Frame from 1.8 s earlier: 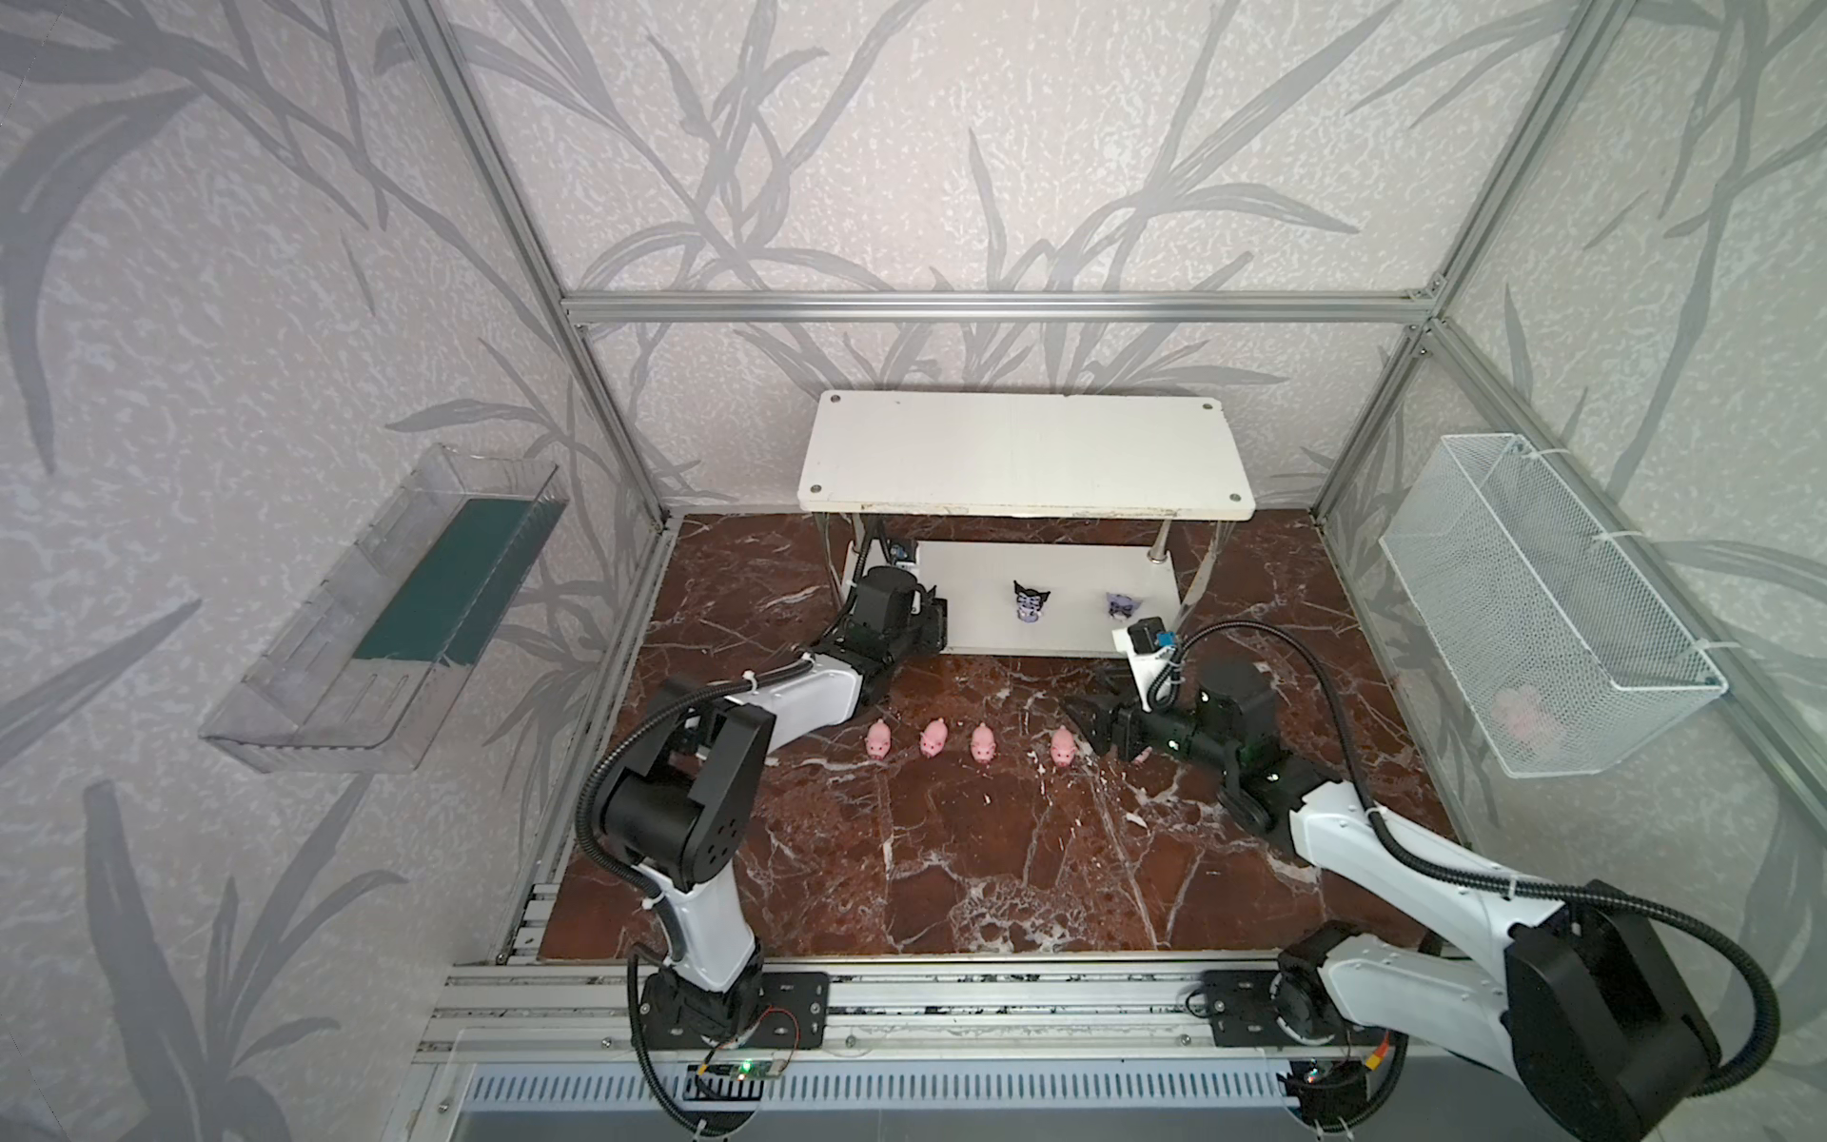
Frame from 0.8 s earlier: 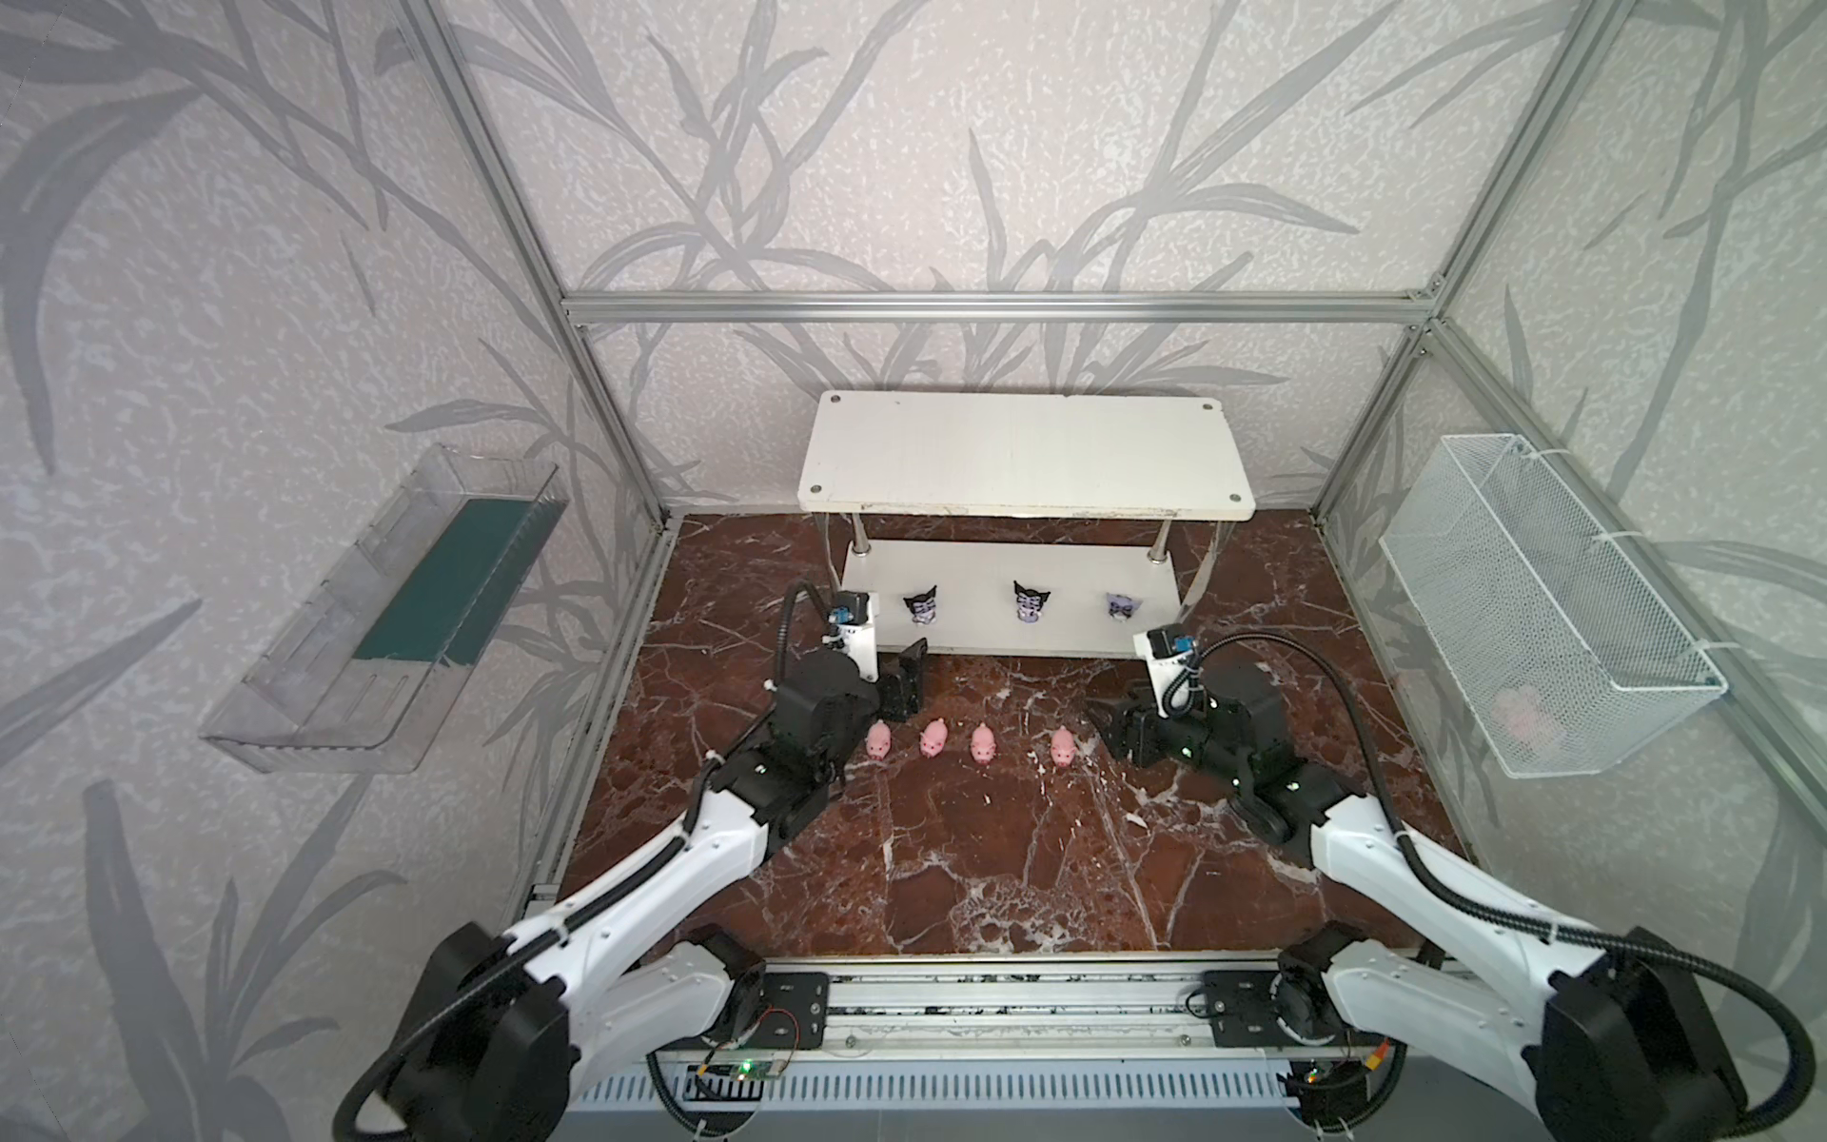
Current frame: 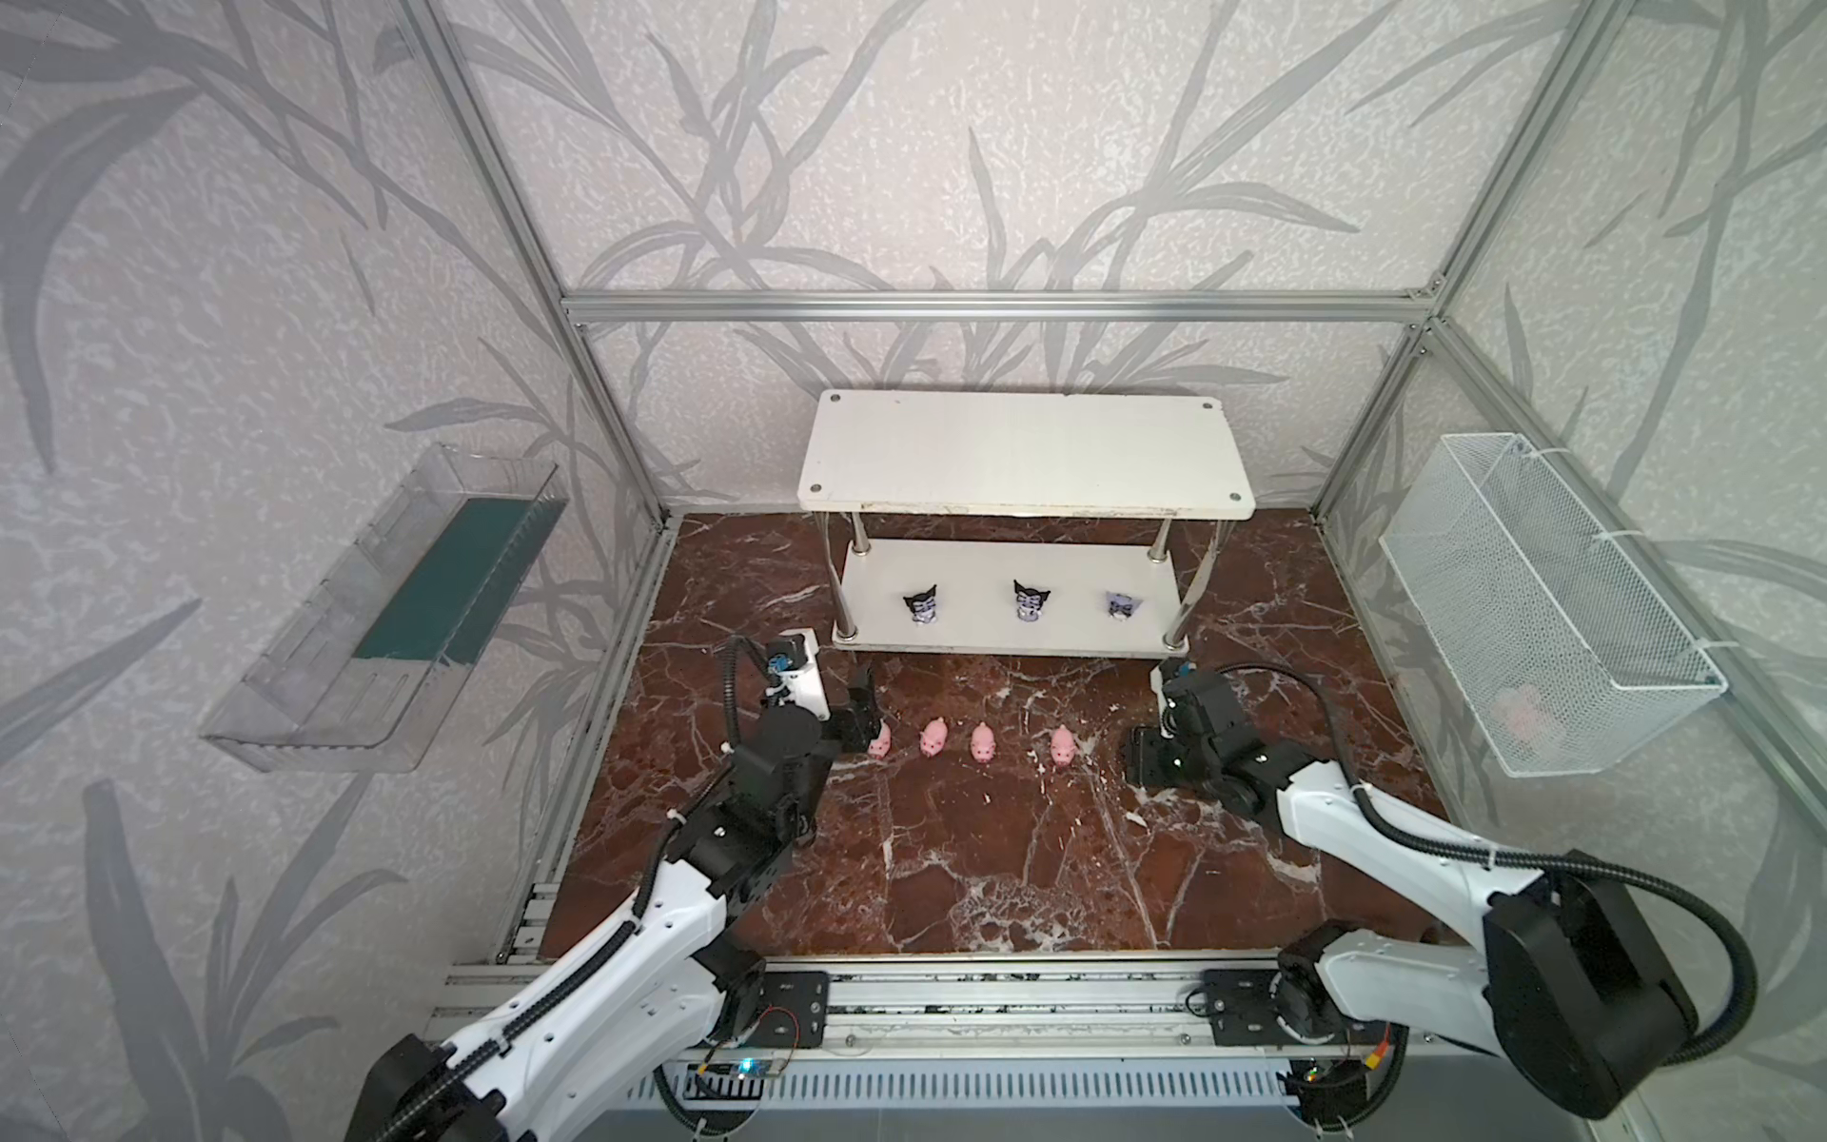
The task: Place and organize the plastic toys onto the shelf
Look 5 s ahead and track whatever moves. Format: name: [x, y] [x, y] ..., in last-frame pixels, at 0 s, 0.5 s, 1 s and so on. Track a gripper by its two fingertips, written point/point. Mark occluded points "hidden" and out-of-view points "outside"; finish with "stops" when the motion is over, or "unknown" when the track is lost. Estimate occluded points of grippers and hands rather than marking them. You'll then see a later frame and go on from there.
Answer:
robot's right gripper: [1119, 749]/[1161, 750] [1119, 755]/[1158, 758] [1116, 740]/[1151, 743] [1127, 741]/[1147, 743] [1143, 723]/[1166, 725] [1152, 583]/[1180, 578] [1145, 480]/[1173, 474] [1140, 451]/[1166, 446] [1130, 451]/[1157, 446] [1128, 431]/[1173, 422] [1155, 431]/[1205, 420]

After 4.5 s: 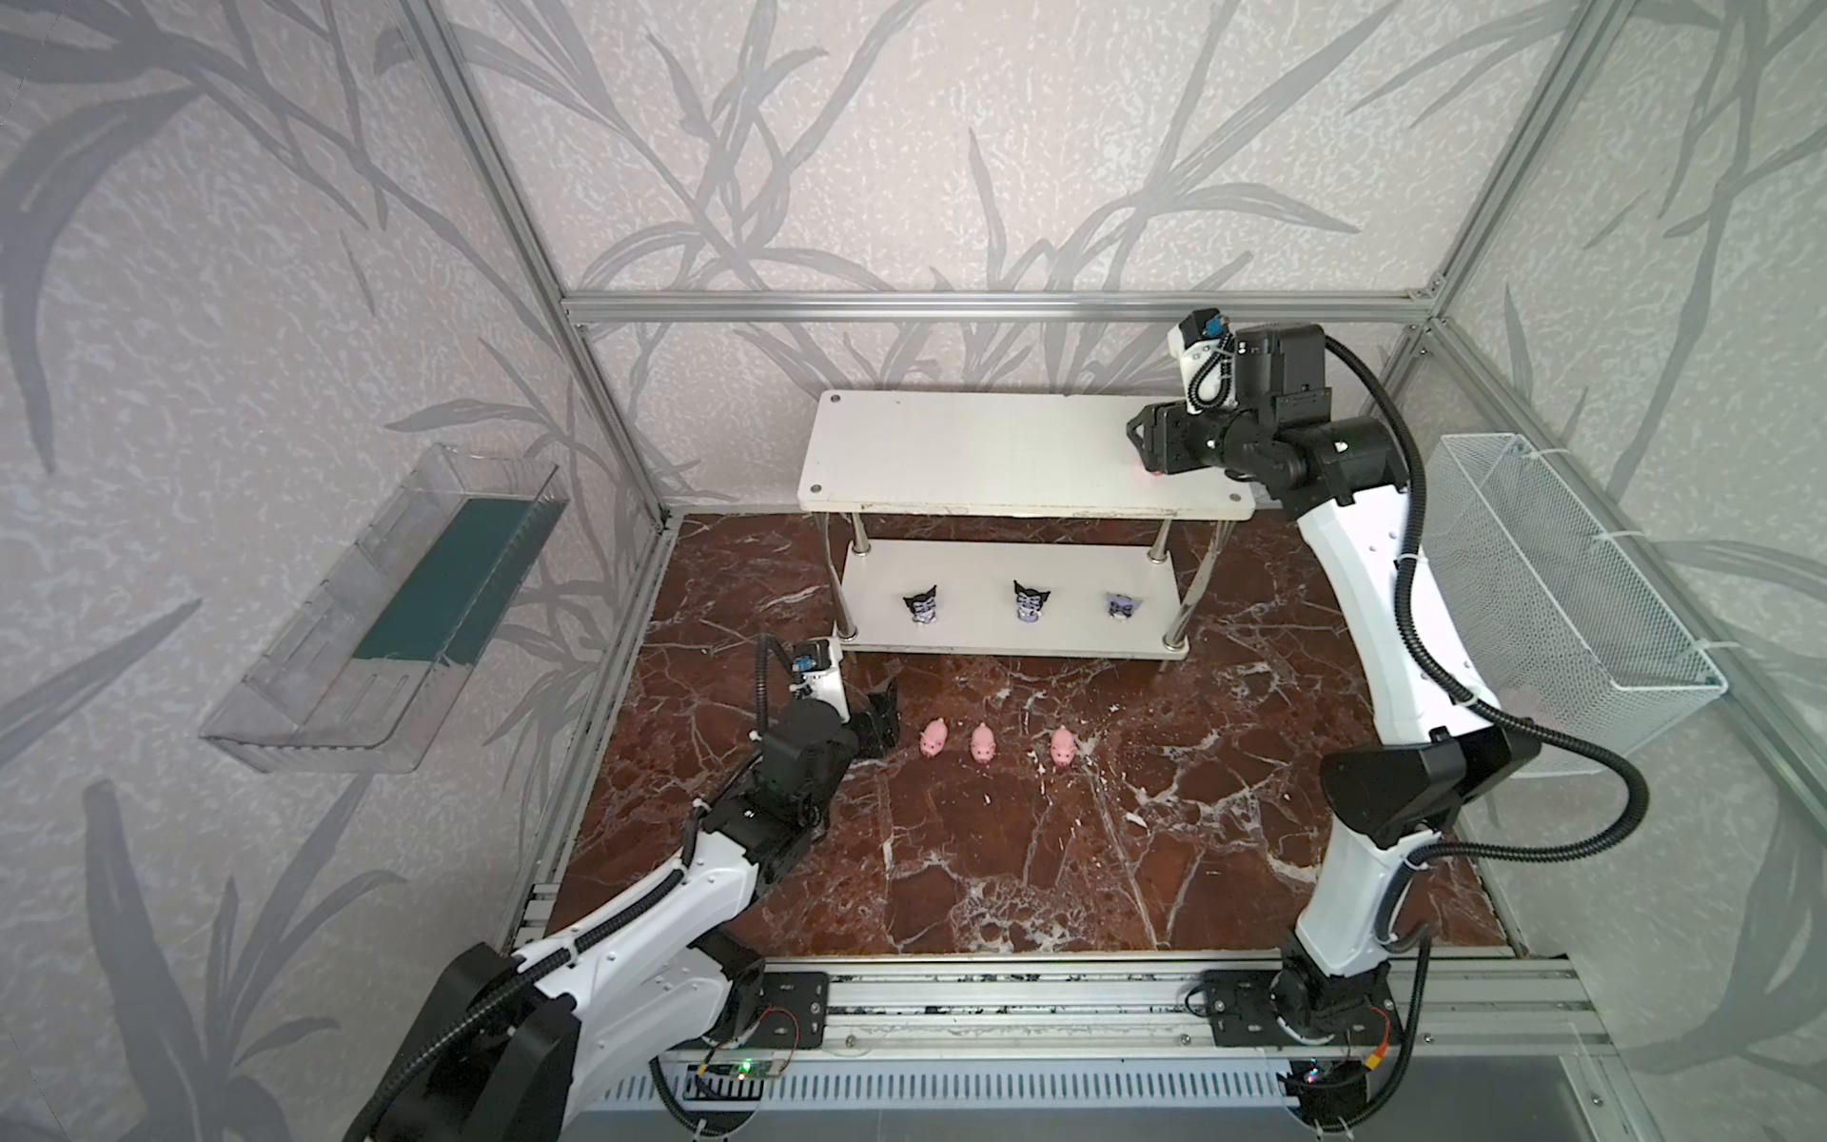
robot's right gripper: [1129, 427]/[1174, 419] [1157, 441]/[1208, 429] [1133, 626]/[1182, 594] [1072, 744]/[1119, 720] [1037, 765]/[1086, 750] [1039, 757]/[1085, 747] [1037, 748]/[1074, 741] [1045, 748]/[1071, 743] [1069, 718]/[1095, 712] [1077, 701]/[1102, 695] [1072, 691]/[1094, 685]

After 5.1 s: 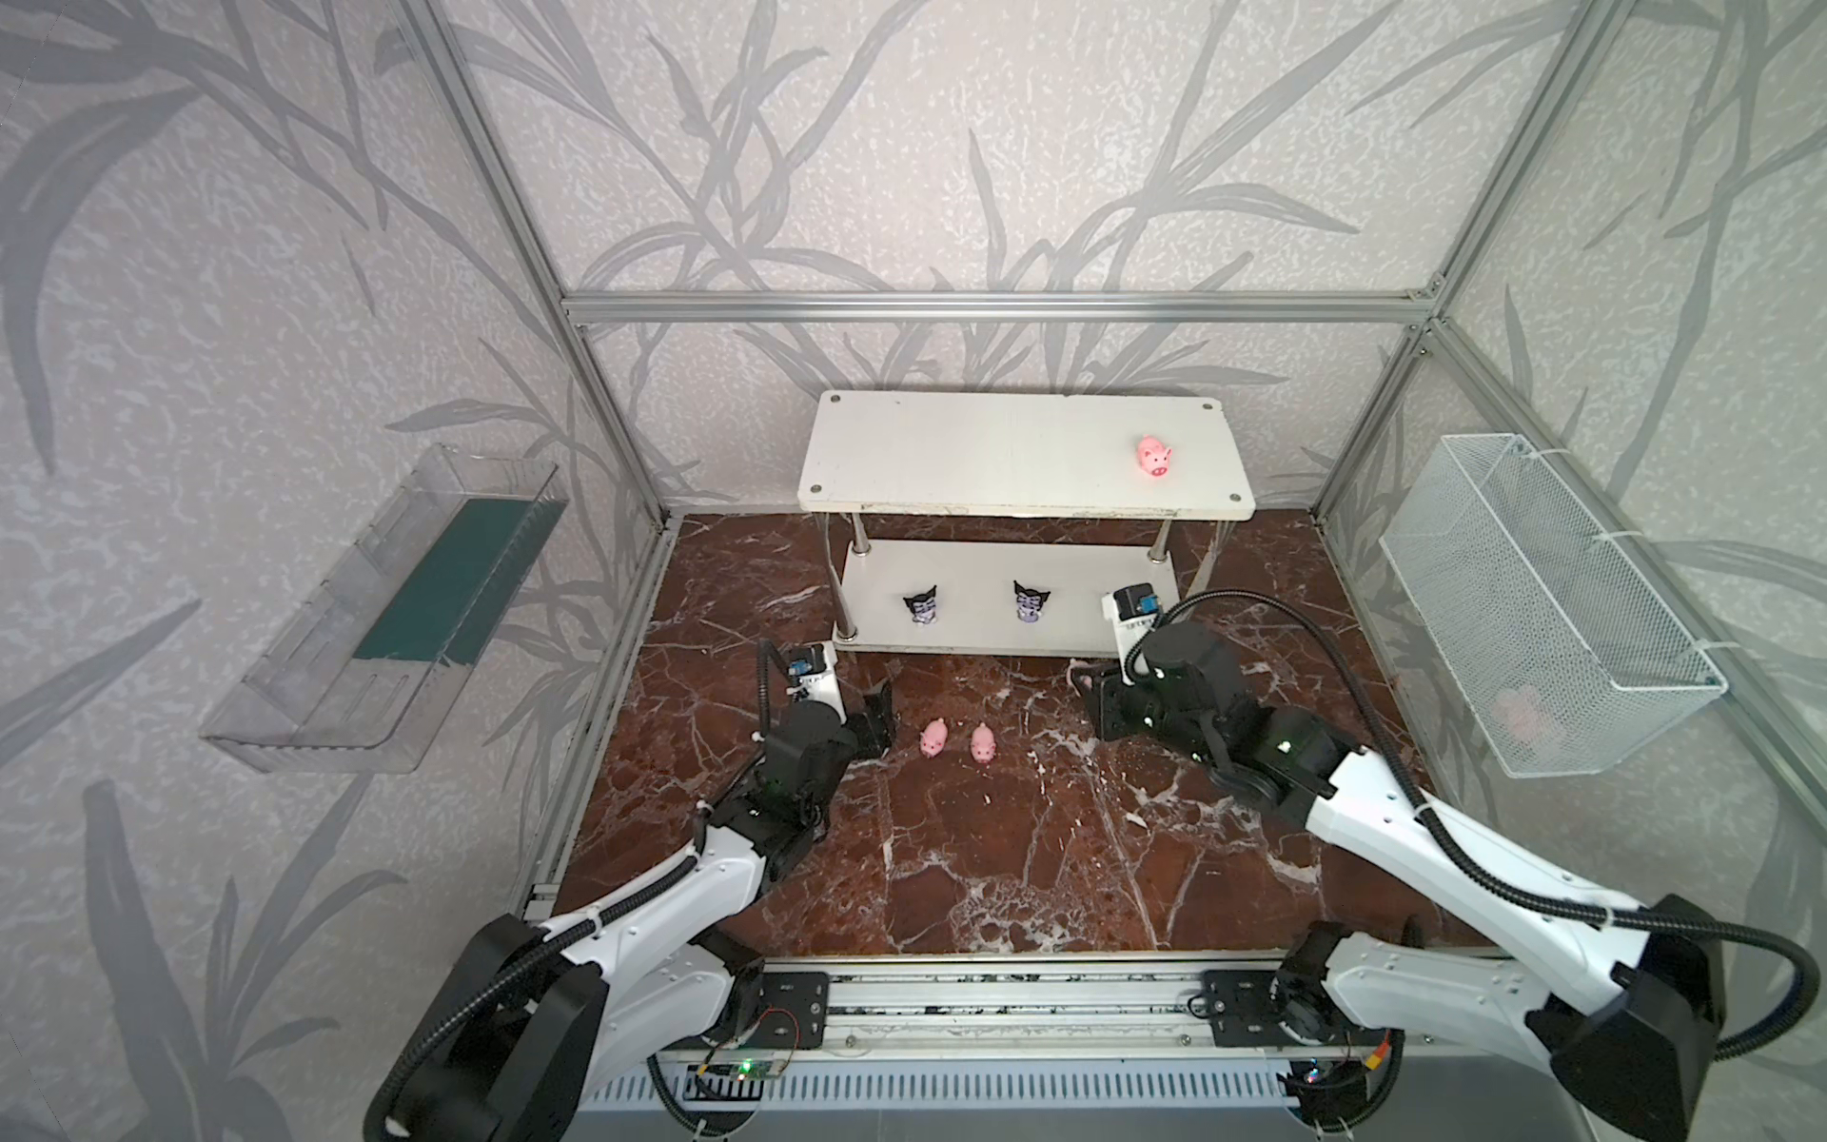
pink toy pig: hidden [1105, 574] hidden hidden hidden hidden hidden hidden hidden [1093, 454] [1093, 454]
robot's right gripper: [1074, 673]/[1096, 667] [1096, 575]/[1120, 568] [1083, 456]/[1110, 450] [1052, 448]/[1077, 443] [1070, 447]/[1094, 443] [1078, 447]/[1103, 444] [1083, 447]/[1109, 445] [1070, 453]/[1114, 450] [1071, 413]/[1128, 408] [1076, 541]/[1133, 512] [1004, 761]/[1053, 722]

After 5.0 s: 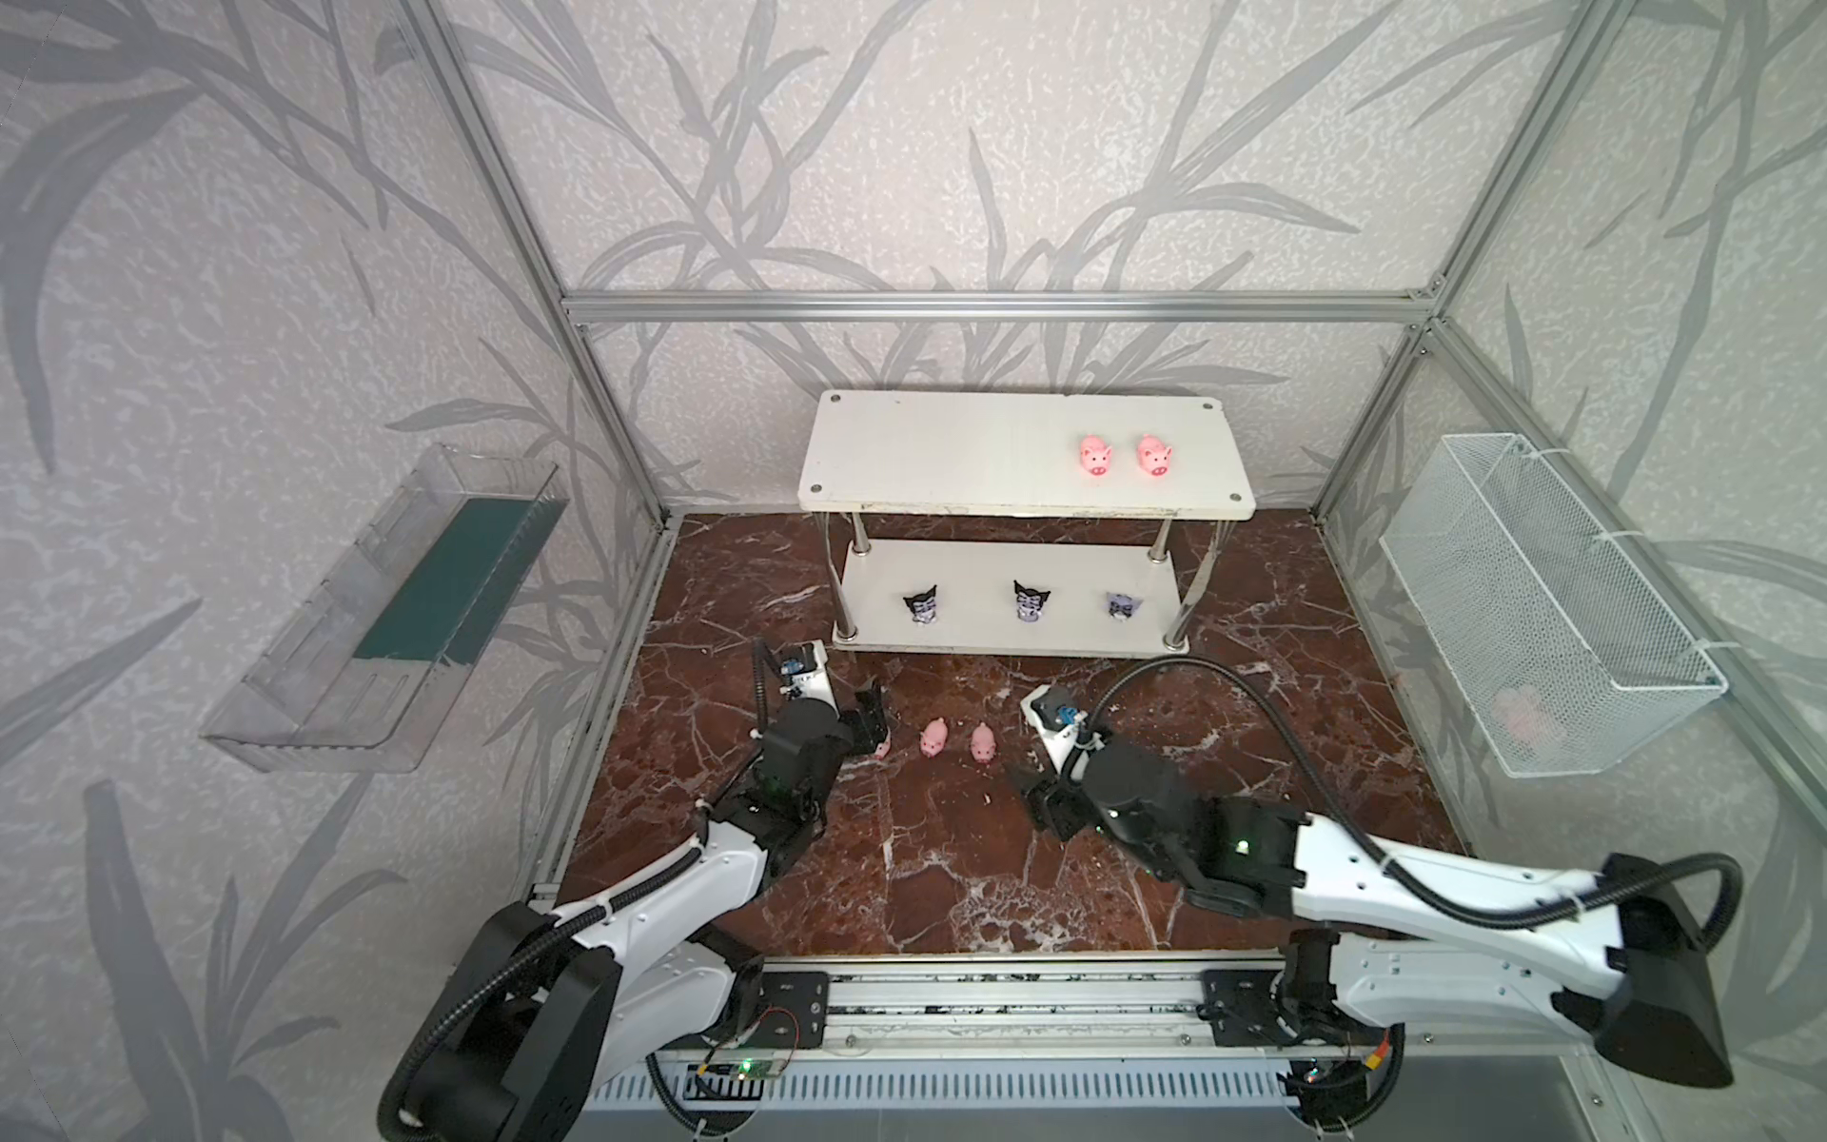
pink toy pig: [982, 742] [982, 742] [982, 742] hidden hidden hidden hidden [999, 542] [1032, 471] [1038, 458] [1033, 451]
robot's right gripper: [1004, 761]/[1053, 722] [969, 777]/[1021, 757] [972, 756]/[1016, 745] [961, 754]/[1004, 743] [961, 748]/[993, 741] [977, 748]/[996, 743] [983, 676]/[1004, 668] [987, 540]/[1013, 530] [1020, 477]/[1045, 470] [1025, 467]/[1049, 462] [1020, 456]/[1043, 451]

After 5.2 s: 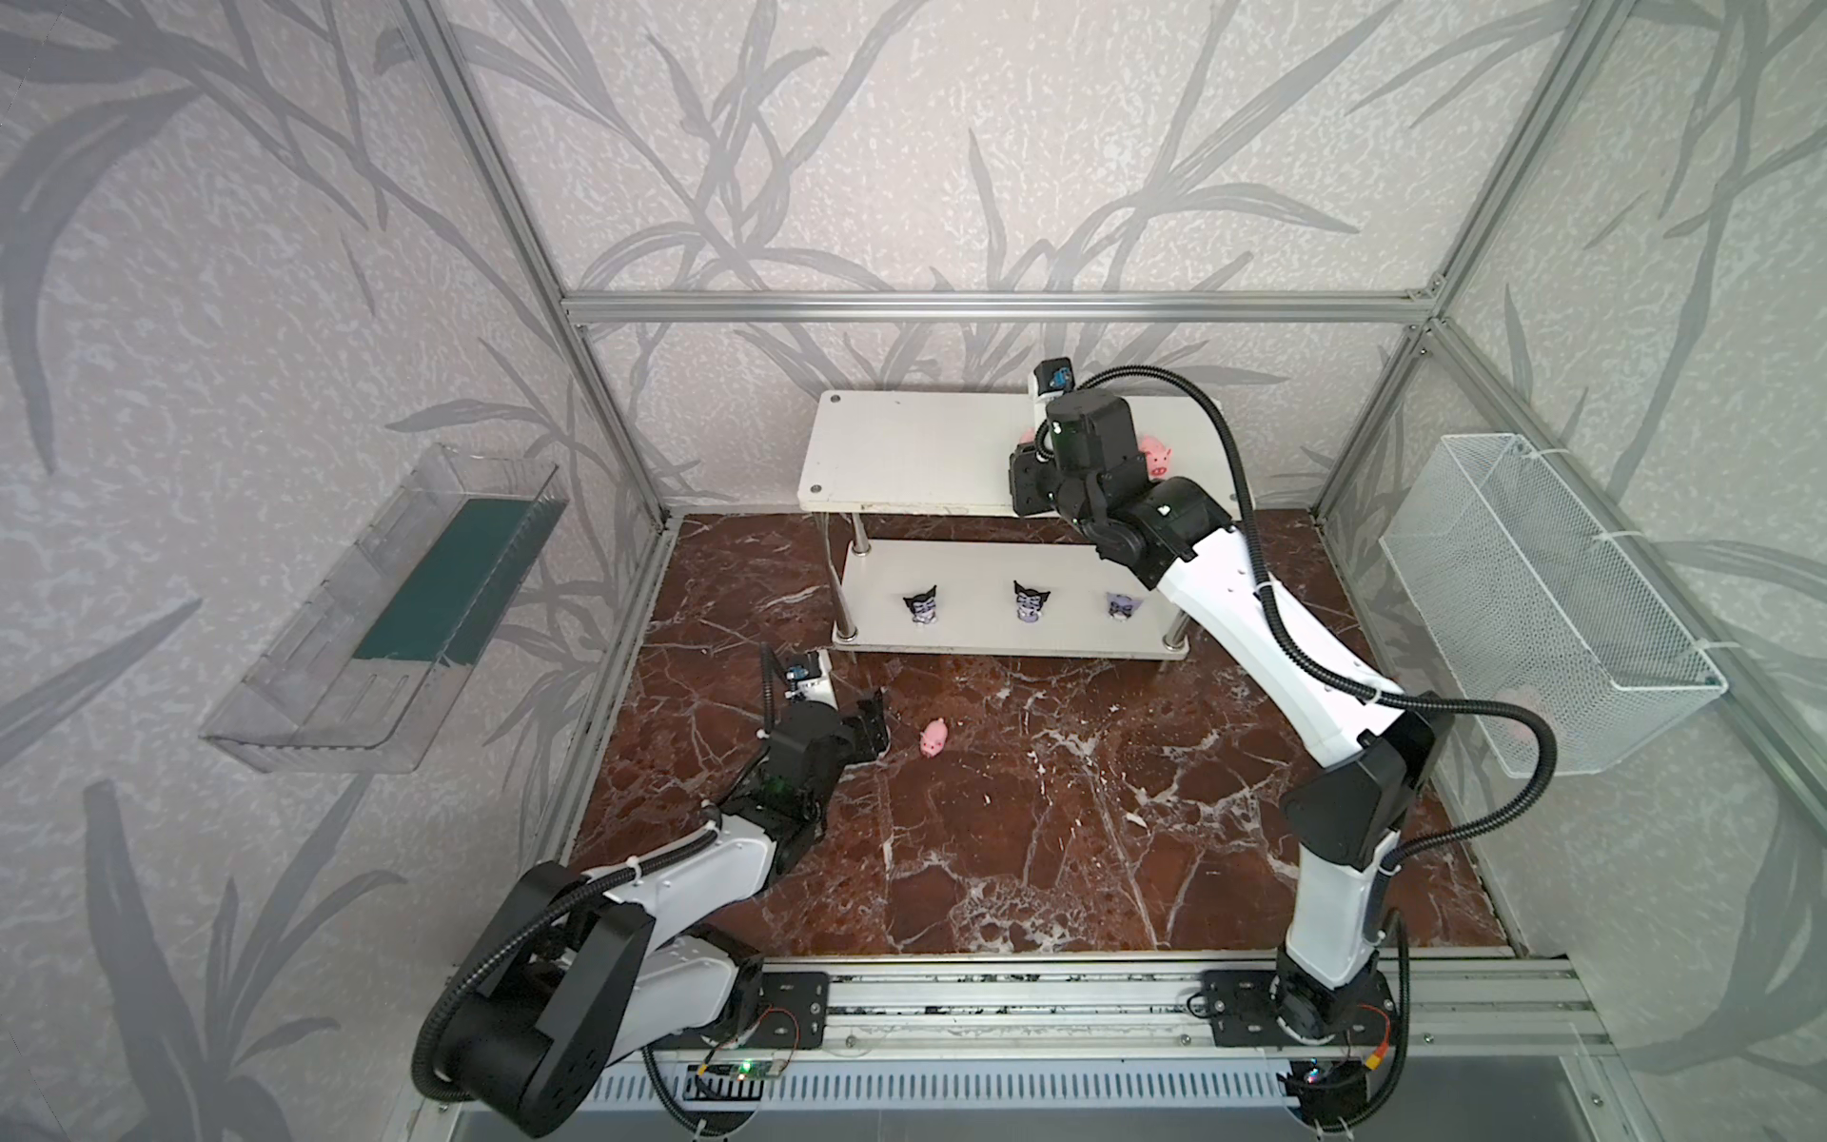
robot's left gripper: [830, 700]/[878, 693] [830, 702]/[879, 695] [831, 703]/[879, 696] [830, 701]/[878, 693] [830, 700]/[878, 692] [830, 701]/[878, 692] [840, 705]/[887, 699] [844, 732]/[891, 728] [848, 757]/[894, 755] [861, 745]/[899, 743] [873, 741]/[894, 740]
robot's right gripper: [1019, 452]/[1043, 448] [1017, 448]/[1043, 444] [1017, 450]/[1052, 444] [1011, 448]/[1054, 441] [1026, 414]/[1072, 408] [1082, 444]/[1124, 433] [1098, 706]/[1124, 680] [1079, 784]/[1103, 771] [1067, 783]/[1092, 776] stops

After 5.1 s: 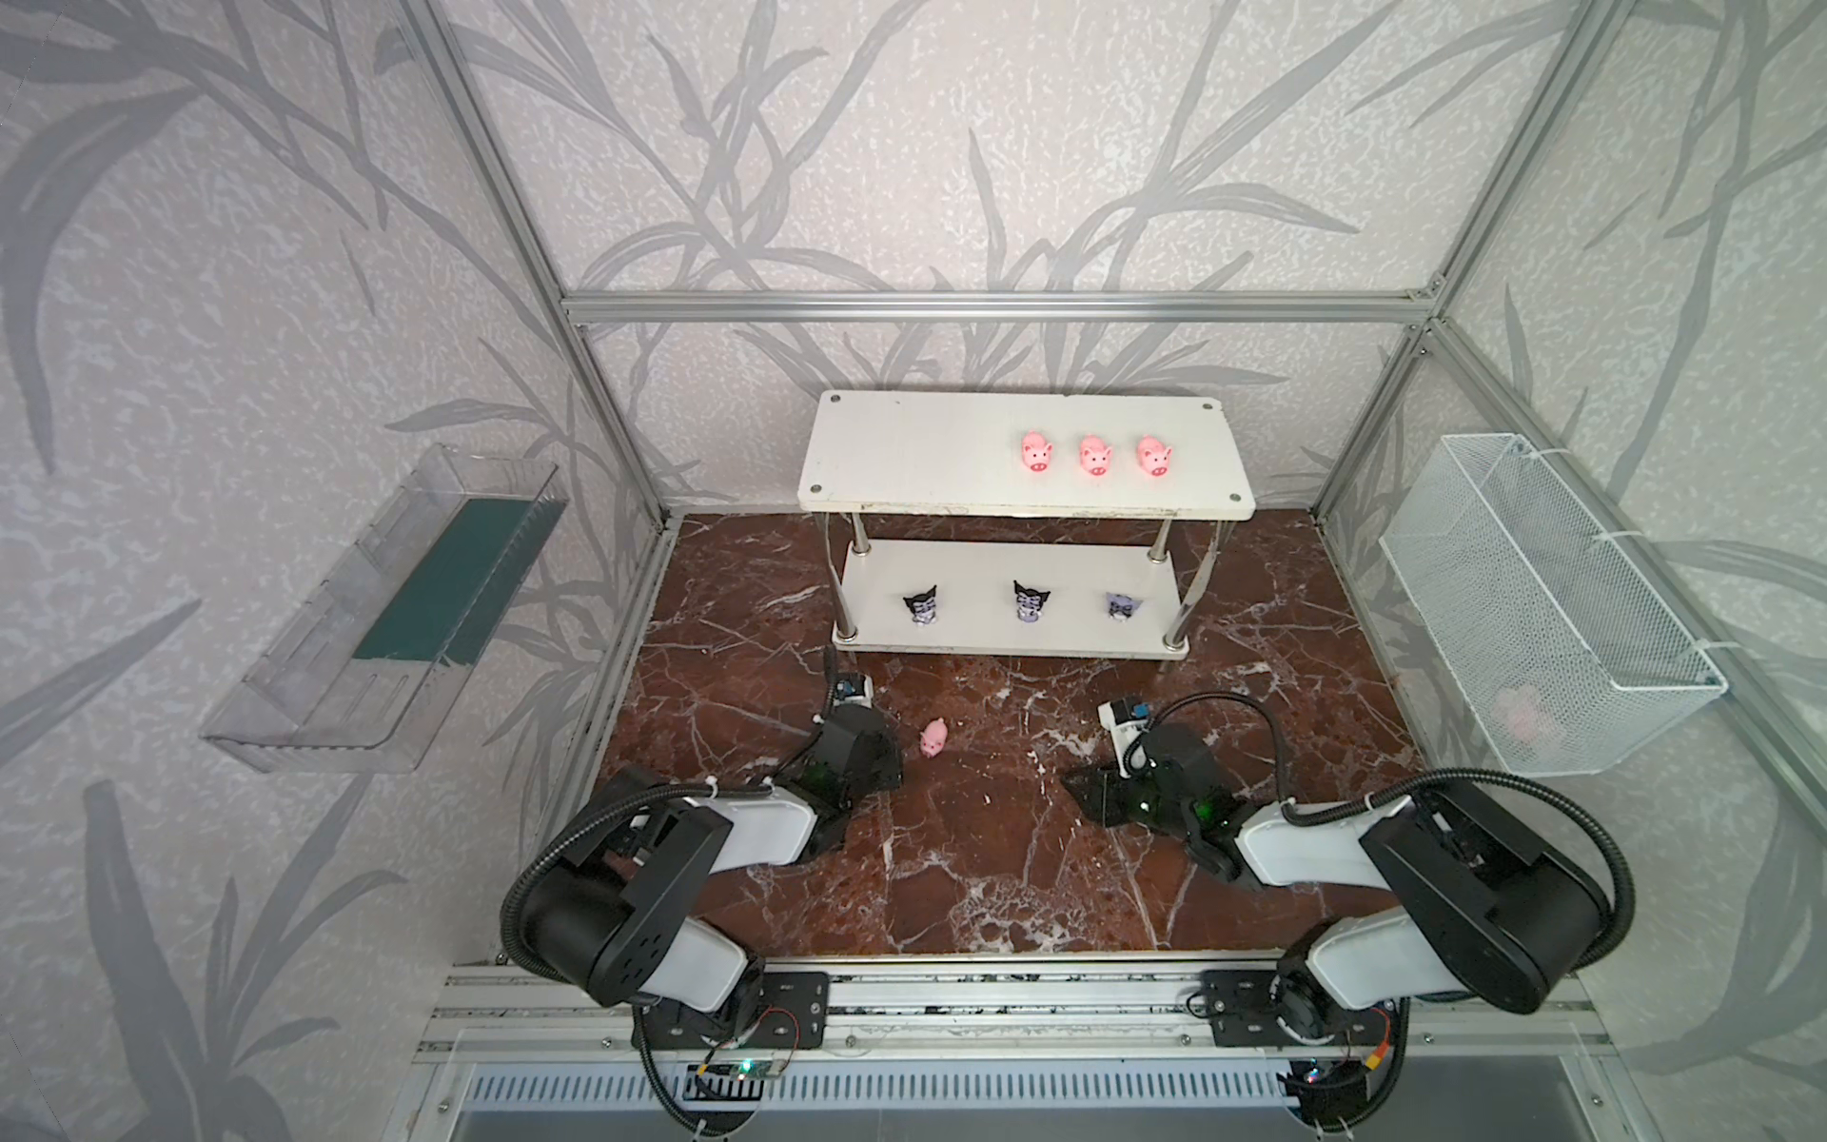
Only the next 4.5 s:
pink toy pig: hidden [873, 657] [886, 576] [928, 480] hidden hidden hidden hidden [959, 445] [959, 445]
robot's left gripper: [874, 741]/[893, 740] [874, 709]/[892, 708] [875, 585]/[896, 585] [929, 469]/[951, 471] [956, 431]/[978, 432] [958, 443]/[979, 444] [953, 441]/[982, 443] [945, 439]/[986, 441] [909, 415]/[957, 418] [857, 620]/[906, 632]
robot's right gripper: [1062, 777]/[1083, 773] [1060, 774]/[1081, 771] [1055, 769]/[1075, 766] [1054, 769]/[1075, 765] [1050, 766]/[1070, 762] [1048, 764]/[1068, 760] [1046, 762]/[1067, 758] [1045, 761]/[1065, 757] stops

